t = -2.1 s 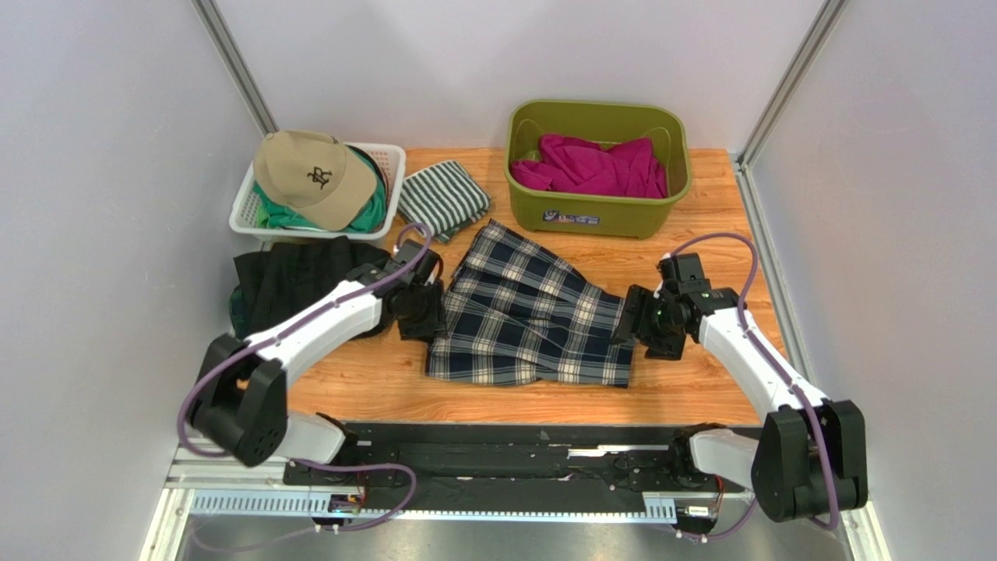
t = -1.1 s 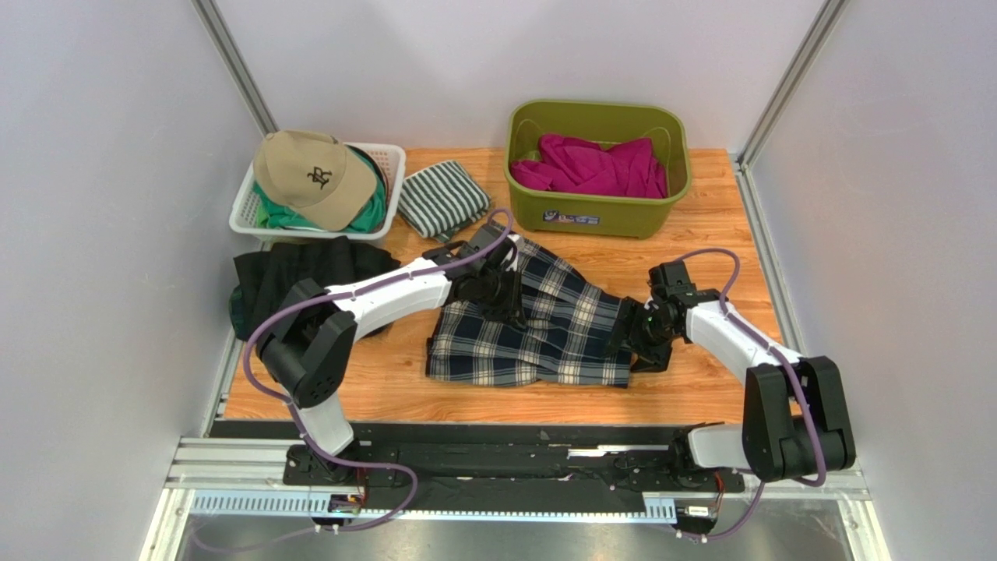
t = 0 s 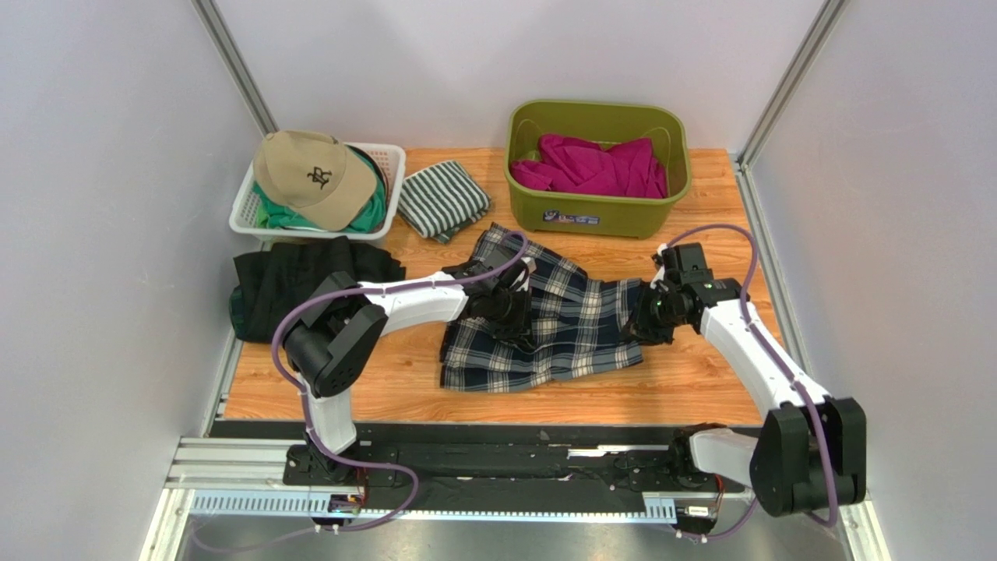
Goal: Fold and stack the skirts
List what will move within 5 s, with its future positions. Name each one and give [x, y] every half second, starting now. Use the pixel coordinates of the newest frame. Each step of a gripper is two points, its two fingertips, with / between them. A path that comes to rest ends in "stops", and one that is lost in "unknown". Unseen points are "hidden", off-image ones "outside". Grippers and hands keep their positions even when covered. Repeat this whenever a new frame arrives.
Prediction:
left gripper: [533, 344]/[523, 351] [557, 351]/[546, 357] [561, 351]/[550, 358] [508, 311]/[505, 339] [489, 358]/[480, 368] [497, 358]/[488, 368] [497, 358]/[488, 368] [486, 330]/[482, 354] [477, 283]/[481, 330] [546, 275]/[543, 320] [527, 304]/[525, 336]
right gripper: [632, 324]/[628, 337] [623, 311]/[620, 323] [603, 313]/[603, 326] [609, 312]/[611, 324] [603, 309]/[605, 322] [559, 296]/[564, 308] [509, 292]/[516, 303] [496, 265]/[501, 292] [508, 216]/[506, 270] [580, 213]/[566, 261] [551, 214]/[544, 259]

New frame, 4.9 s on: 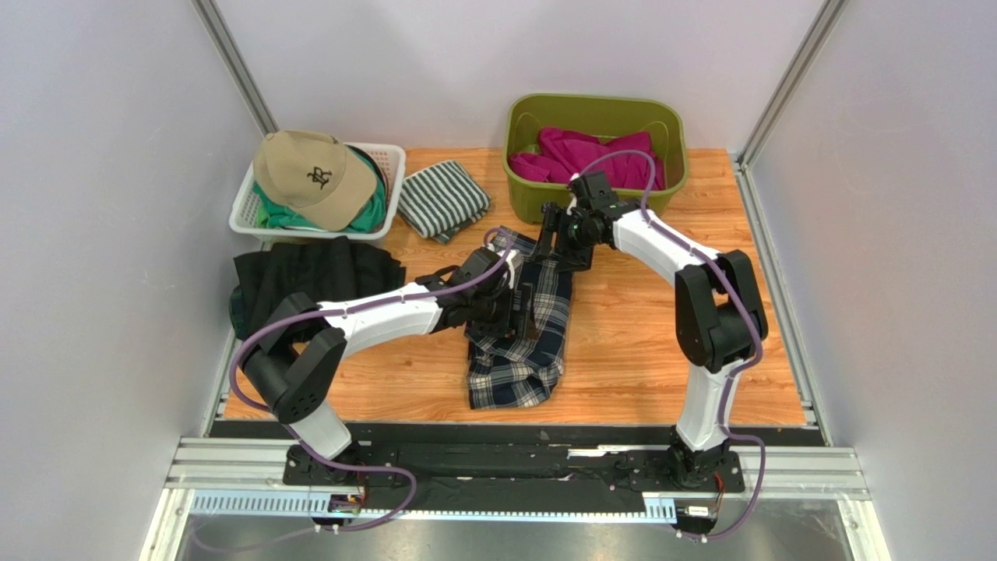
left gripper: [530, 305]/[527, 337] [509, 290]/[511, 328] [502, 244]/[507, 290] [481, 265]/[484, 312] [459, 301]/[464, 345] [440, 300]/[445, 342] [433, 290]/[451, 334] [443, 278]/[459, 323] [469, 290]/[469, 324] [472, 299]/[469, 329] [472, 301]/[469, 327]
right gripper: [551, 210]/[544, 256] [550, 240]/[545, 285] [543, 283]/[538, 332] [552, 277]/[547, 323] [570, 274]/[565, 321] [568, 282]/[564, 324] [567, 282]/[562, 326] [567, 282]/[563, 326] [571, 283]/[567, 326] [590, 292]/[585, 327] [578, 301]/[577, 323]

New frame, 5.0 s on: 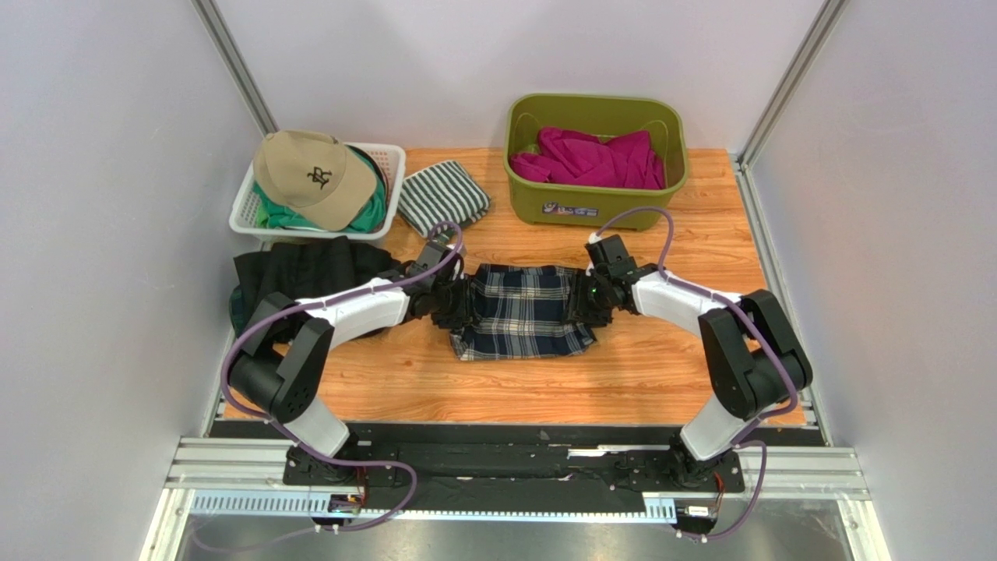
navy plaid skirt: [523, 312] [497, 303] [436, 252] [337, 249] [308, 270] [308, 277] [299, 280] stops
left gripper: [472, 301]/[469, 327] [448, 303]/[440, 318] [384, 279]/[375, 291] [294, 284]/[285, 291] [252, 289]/[240, 292] [244, 272]/[232, 275] [237, 255]/[213, 256] [265, 250]/[235, 259] [308, 246]/[278, 269] [328, 244]/[302, 271] [322, 232]/[306, 264]
right gripper: [578, 301]/[576, 323] [552, 297]/[552, 314] [481, 253]/[484, 270] [379, 250]/[385, 267] [351, 270]/[358, 287] [352, 276]/[360, 293] [359, 271]/[362, 303] [388, 253]/[384, 300] [449, 240]/[439, 291] [535, 247]/[517, 296] [554, 241]/[539, 290]

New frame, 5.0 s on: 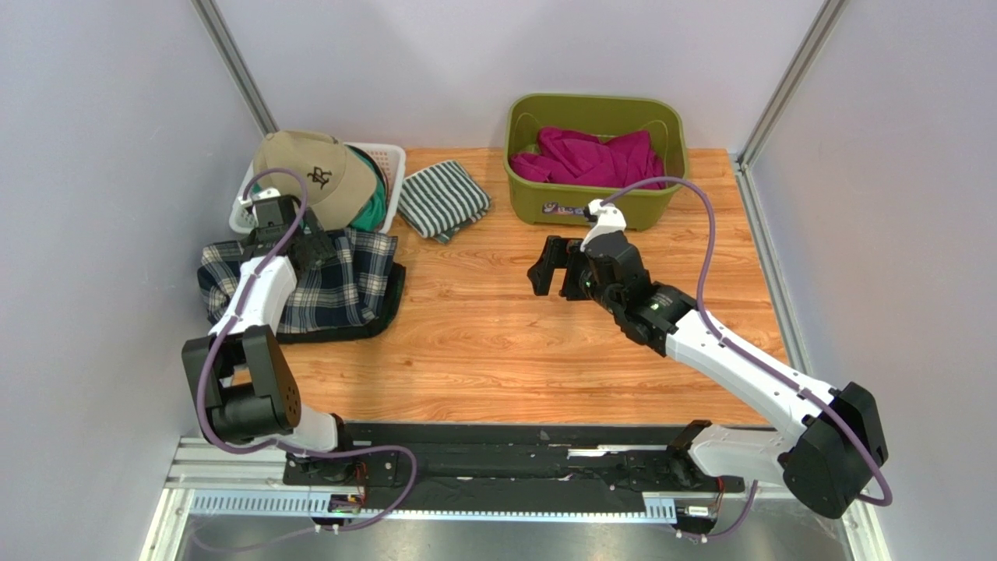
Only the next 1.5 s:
left gripper: [322, 234]/[305, 265] [312, 194]/[333, 239] [386, 234]/[404, 271] [389, 260]/[405, 291]
right gripper: [553, 242]/[537, 290] [581, 238]/[565, 288] [624, 255]/[603, 303] [631, 268]/[609, 315]

